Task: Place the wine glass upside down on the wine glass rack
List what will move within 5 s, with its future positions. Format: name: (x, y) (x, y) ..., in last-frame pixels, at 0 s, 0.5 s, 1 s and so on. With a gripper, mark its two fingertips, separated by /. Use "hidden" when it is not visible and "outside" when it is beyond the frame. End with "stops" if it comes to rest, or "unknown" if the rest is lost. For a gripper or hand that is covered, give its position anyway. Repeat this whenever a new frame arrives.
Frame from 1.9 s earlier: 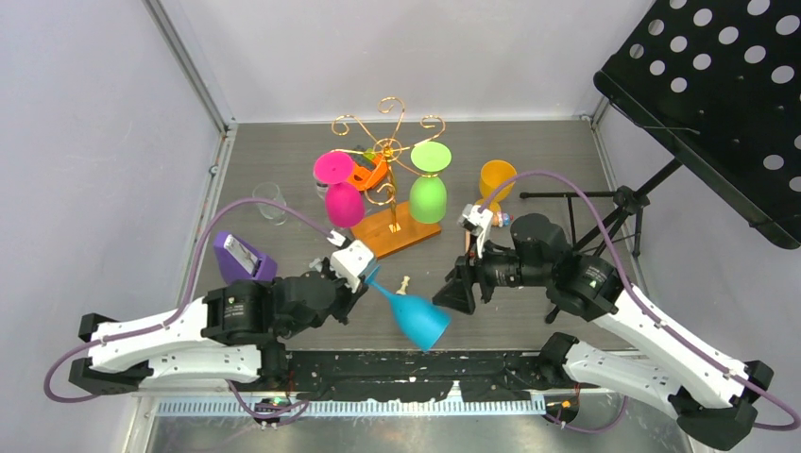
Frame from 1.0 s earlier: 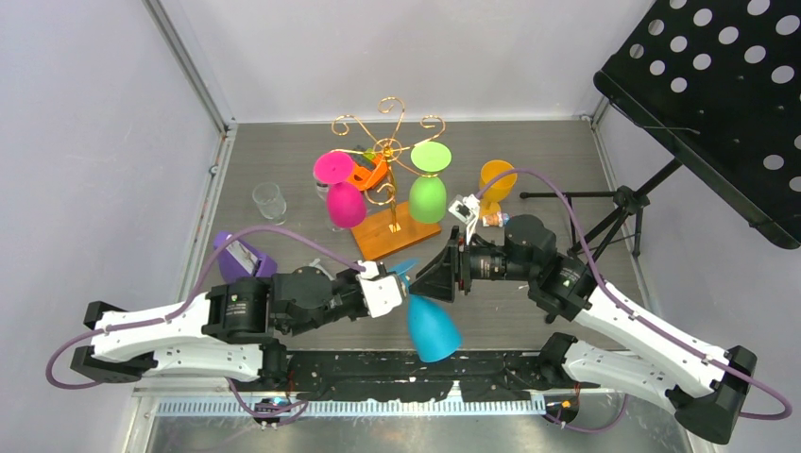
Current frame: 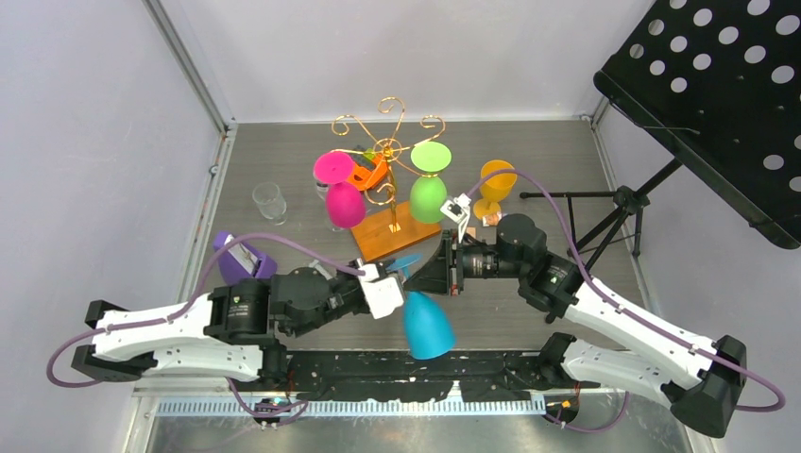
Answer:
blue wine glass: (424, 310) (432, 291) (439, 271) (447, 251) (460, 253) (474, 255) (476, 257) (478, 259) stops
pink wine glass: (340, 190) (340, 190) (340, 190) (340, 190) (341, 190) (342, 190) (342, 190) (343, 190) (343, 190) (343, 188) (348, 175)
robot's left gripper: (395, 262)/(398, 269) (355, 227)/(377, 251) (347, 151)/(373, 171) (385, 156)/(405, 164) (373, 138)/(397, 142) (377, 144)/(399, 145) (381, 143)/(397, 143) (384, 143)/(397, 143) (386, 143)/(393, 143) (390, 140)/(392, 140) (396, 138)/(398, 139)
robot's right gripper: (406, 284)/(406, 283) (425, 260)/(426, 259) (423, 240)/(424, 238) (441, 233)/(443, 231) (459, 234)/(461, 233) (470, 237)/(472, 235) (473, 239)/(475, 237) stops

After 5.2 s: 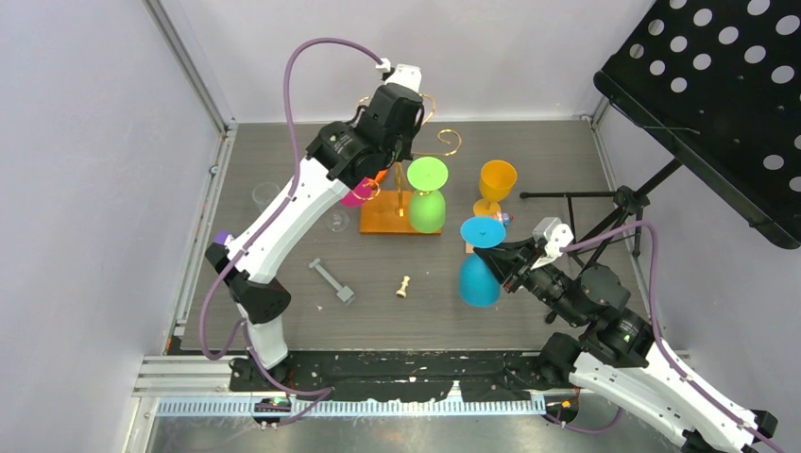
green wine glass: (427, 195) (421, 195) (417, 190) (415, 183) (413, 174) (413, 173) (425, 174) (440, 176) (439, 174) (434, 172) (424, 173)
pink wine glass: (350, 169) (353, 157) (353, 147) stops
robot's left gripper: (399, 139)/(400, 139) (396, 130)/(397, 130) (396, 129)/(397, 129) (384, 123)/(409, 129) (386, 124)/(409, 130) (382, 122)/(414, 129) (388, 120)/(418, 127) (391, 125)/(418, 131) (389, 127)/(417, 133) (385, 122)/(415, 129) (385, 121)/(411, 126)

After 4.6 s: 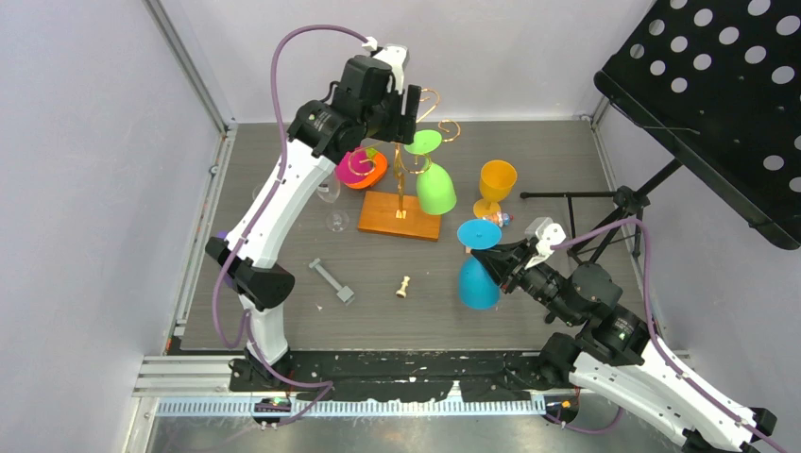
green wine glass: (432, 174) (422, 172) (416, 171) stops
robot's left gripper: (384, 121)/(415, 128) (387, 121)/(408, 125) (394, 124)/(405, 127) (399, 126)/(401, 126) (398, 126)/(399, 126) (397, 127)/(398, 127) (398, 114)/(399, 114) (386, 108)/(406, 113) (391, 115)/(403, 118) (398, 124)/(400, 125) (398, 124)/(399, 125)

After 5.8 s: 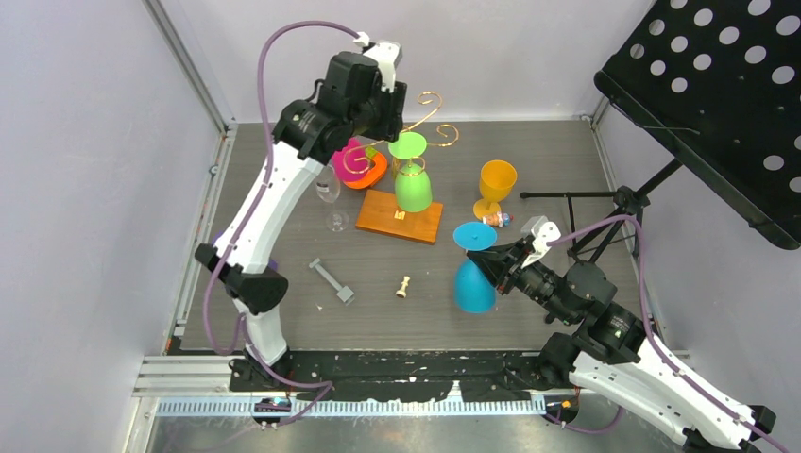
blue wine glass: (476, 268) (474, 269) (474, 270) (476, 270) (477, 270) (477, 269) (479, 258) (485, 234) (496, 182) (500, 154) (484, 153)
robot's left gripper: (382, 119)/(401, 124) (353, 130)/(367, 128) (371, 132)/(384, 128) (377, 138)/(389, 134) (387, 133)/(391, 132) (392, 129)/(393, 129) (397, 121)/(398, 121) (397, 125)/(398, 125) (383, 120)/(391, 117) (379, 127)/(390, 125) (370, 146)/(381, 145)
robot's right gripper: (469, 250)/(471, 248) (467, 251)/(469, 249) (469, 252)/(471, 250) (469, 253)/(471, 251) (471, 252)/(473, 251) (471, 252)/(473, 251) (470, 252)/(472, 250) (480, 215)/(483, 213) (496, 155)/(499, 154) (495, 130)/(498, 129) (476, 134)/(478, 132)

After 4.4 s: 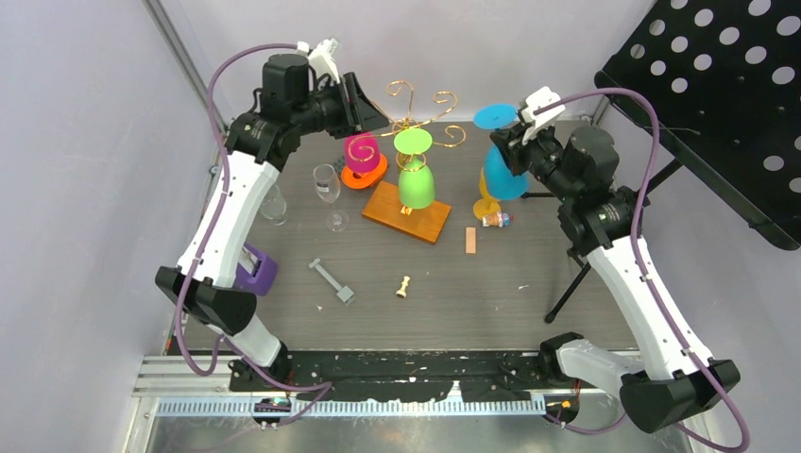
blue wine glass: (502, 154) (485, 153) (473, 155) (463, 158) (455, 162) (451, 164) (451, 164) (450, 166) (446, 169) (442, 176) (442, 181)
pink wine glass: (359, 135) (359, 135) (361, 133) (363, 132) (364, 130) (367, 129) (368, 129) stops
robot's left gripper: (378, 123)/(389, 121) (371, 146)/(382, 145) (369, 149)/(380, 149) (369, 149)/(380, 149) (374, 142)/(386, 142) (383, 133)/(399, 134) (393, 117)/(409, 120) (401, 124)/(409, 127) (406, 126)/(408, 127) stops
robot's right gripper: (496, 133)/(498, 132) (478, 133)/(480, 132) (465, 138)/(466, 136) (456, 142)/(457, 140) (448, 146)/(449, 144) (444, 148)/(445, 147) (444, 149)/(445, 147) (444, 149)/(445, 147) (441, 153)/(442, 151) (437, 156)/(438, 154) (434, 171)/(435, 169)

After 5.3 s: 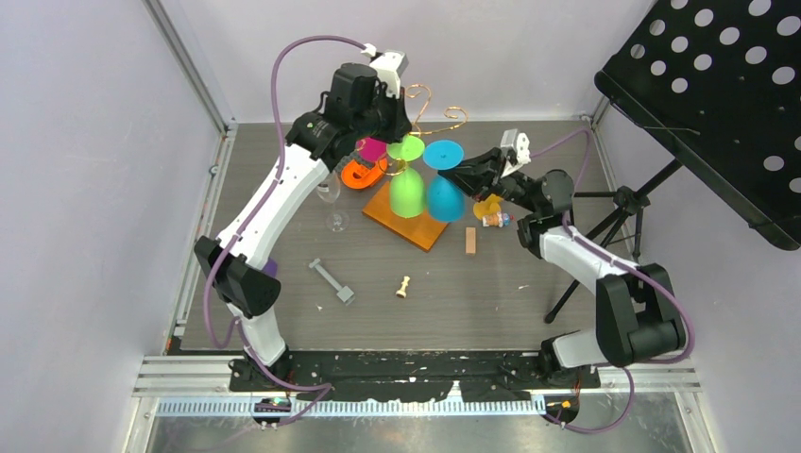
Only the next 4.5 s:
blue wine glass: (444, 181) (454, 167) (451, 166) (448, 166) (448, 166) (448, 166) (448, 166) (449, 166) stops
robot's right gripper: (441, 167)/(442, 165) (452, 151)/(453, 149) (442, 157)/(449, 149) (457, 166)/(475, 150) (425, 205)/(440, 184) (406, 178)/(422, 164) (400, 166)/(413, 156) (402, 160)/(406, 158) (403, 161)/(406, 159) (417, 156)/(420, 154)

